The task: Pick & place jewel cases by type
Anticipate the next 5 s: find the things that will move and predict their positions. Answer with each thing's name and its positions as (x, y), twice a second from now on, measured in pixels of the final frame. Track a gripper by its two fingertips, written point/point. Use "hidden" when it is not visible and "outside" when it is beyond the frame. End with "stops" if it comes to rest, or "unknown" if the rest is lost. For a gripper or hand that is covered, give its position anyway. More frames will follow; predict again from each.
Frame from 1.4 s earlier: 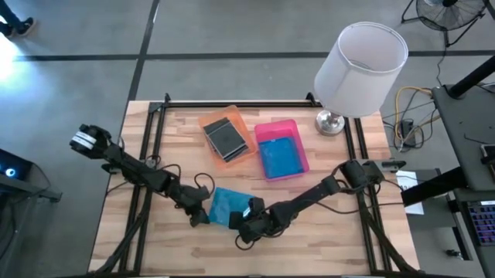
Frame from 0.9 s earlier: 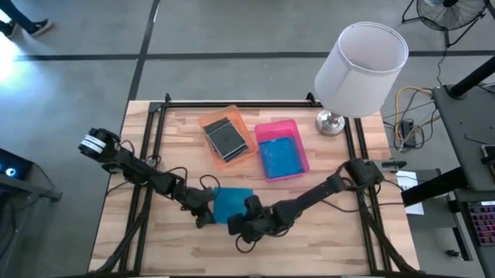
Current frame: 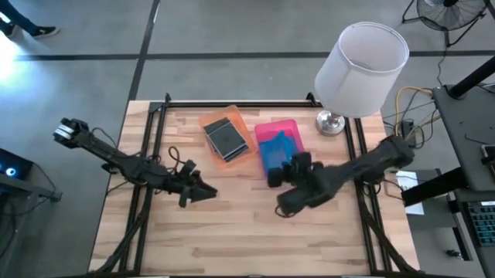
robot's left gripper: (217, 191)/(216, 194) (216, 196)/(215, 199) (220, 183)/(220, 184) (220, 179)/(221, 181) (222, 173)/(223, 176) (225, 165)/(225, 169) (208, 145)/(205, 149) (198, 162)/(196, 165) (194, 179)/(191, 181) (193, 173)/(189, 176) (195, 174)/(192, 176)
robot's right gripper: (284, 163)/(284, 162) (289, 150)/(289, 149) (285, 140)/(285, 140) (282, 146)/(286, 144) (283, 110)/(290, 95) (315, 140)/(322, 128) (314, 167)/(309, 154) (318, 165)/(315, 154) (315, 169)/(313, 158) (314, 156)/(314, 147) (314, 154)/(315, 144)

